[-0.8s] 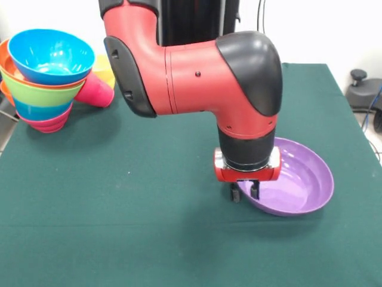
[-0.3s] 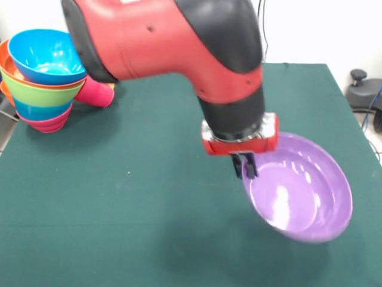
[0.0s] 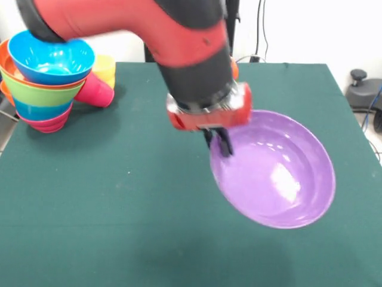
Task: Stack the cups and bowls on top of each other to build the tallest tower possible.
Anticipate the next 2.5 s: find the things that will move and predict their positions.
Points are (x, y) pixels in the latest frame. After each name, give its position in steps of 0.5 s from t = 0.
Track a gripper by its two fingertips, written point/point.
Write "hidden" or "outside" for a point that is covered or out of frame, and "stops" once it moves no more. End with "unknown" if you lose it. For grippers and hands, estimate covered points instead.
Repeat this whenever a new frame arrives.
purple bowl: (272, 169) (230, 113) (202, 53) (180, 34) (156, 22) (130, 16)
gripper: (231, 162)/(231, 162) (186, 111)/(186, 111) (154, 53)/(154, 53) (137, 31)/(137, 31) (120, 23)/(120, 23) (93, 17)/(93, 17)

